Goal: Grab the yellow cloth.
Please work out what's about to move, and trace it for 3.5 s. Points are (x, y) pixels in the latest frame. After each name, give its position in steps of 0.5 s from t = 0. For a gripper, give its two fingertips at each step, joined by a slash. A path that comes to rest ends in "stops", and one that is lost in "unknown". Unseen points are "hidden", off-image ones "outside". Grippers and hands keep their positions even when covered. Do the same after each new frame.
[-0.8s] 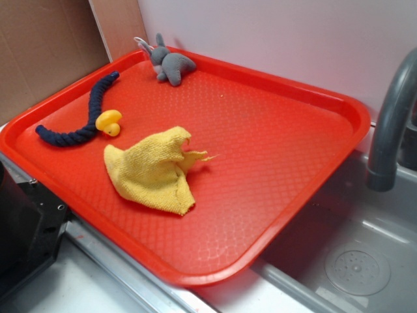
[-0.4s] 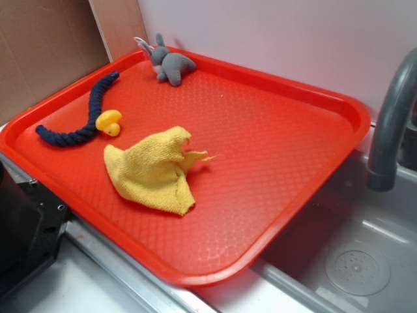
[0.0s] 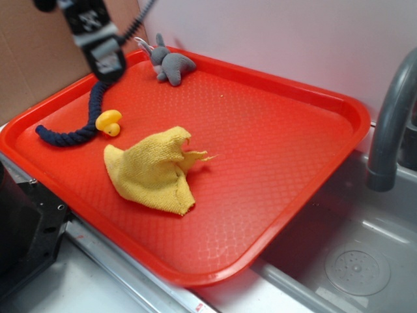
yellow cloth: (155, 171) (155, 171) (144, 171) (132, 174) (116, 175) (116, 117) (115, 58) (115, 12)
robot's right gripper: (103, 46)/(118, 68) (171, 138)/(152, 176) (165, 164)/(148, 202) (139, 172)/(130, 200) (119, 173)/(118, 186) (116, 71)/(122, 79) (132, 10)/(145, 16) outside/(136, 2)

